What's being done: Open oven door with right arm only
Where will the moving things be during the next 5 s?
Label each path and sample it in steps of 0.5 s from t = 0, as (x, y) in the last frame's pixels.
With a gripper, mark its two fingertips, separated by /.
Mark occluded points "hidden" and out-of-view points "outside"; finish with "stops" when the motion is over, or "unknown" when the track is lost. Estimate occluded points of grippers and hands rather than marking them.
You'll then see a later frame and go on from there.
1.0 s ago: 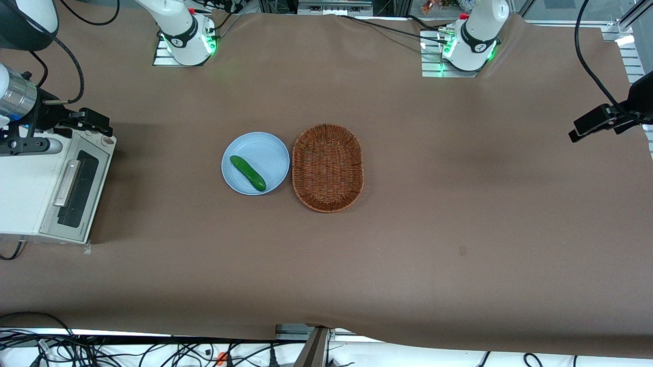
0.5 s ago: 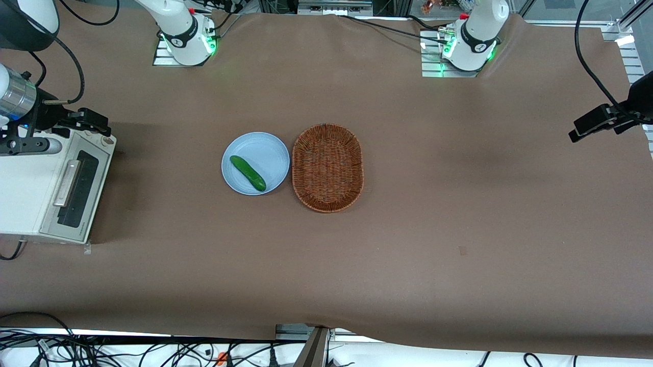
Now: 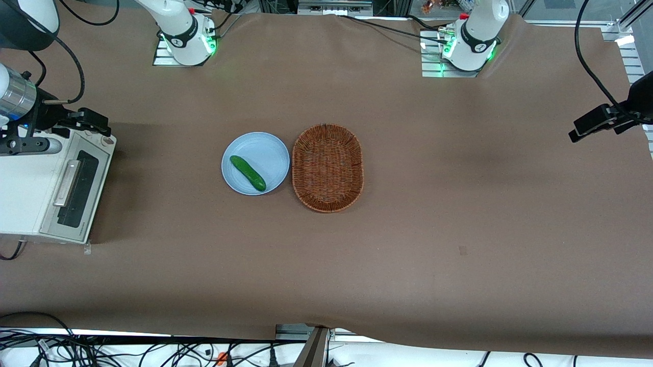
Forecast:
oven door with glass window: (78, 191) (78, 191) (78, 191) (78, 191) (78, 191) (78, 191) (78, 191) (78, 191) (82, 191) (96, 192) (112, 196)
gripper: (71, 135)/(108, 133) (72, 135)/(109, 134) (88, 137)/(108, 137) (75, 138)/(76, 138) (56, 169)/(56, 169) (70, 179)/(70, 179) (66, 180)/(66, 180) (67, 180)/(68, 180) (77, 181)/(77, 181) (105, 186)/(105, 186) (136, 195)/(137, 195)

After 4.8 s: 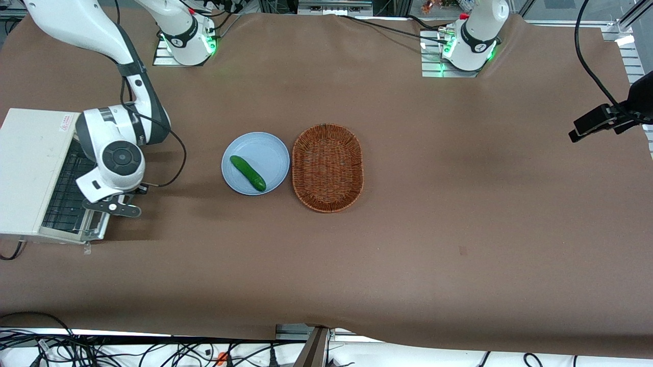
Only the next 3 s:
oven door with glass window: (105, 194) (119, 199) stops
gripper: (122, 191)/(123, 191) (144, 198)/(144, 198) (161, 198)/(161, 198) (180, 191)/(181, 191) (125, 183)/(142, 181) (60, 126)/(100, 123) (63, 123)/(101, 122)

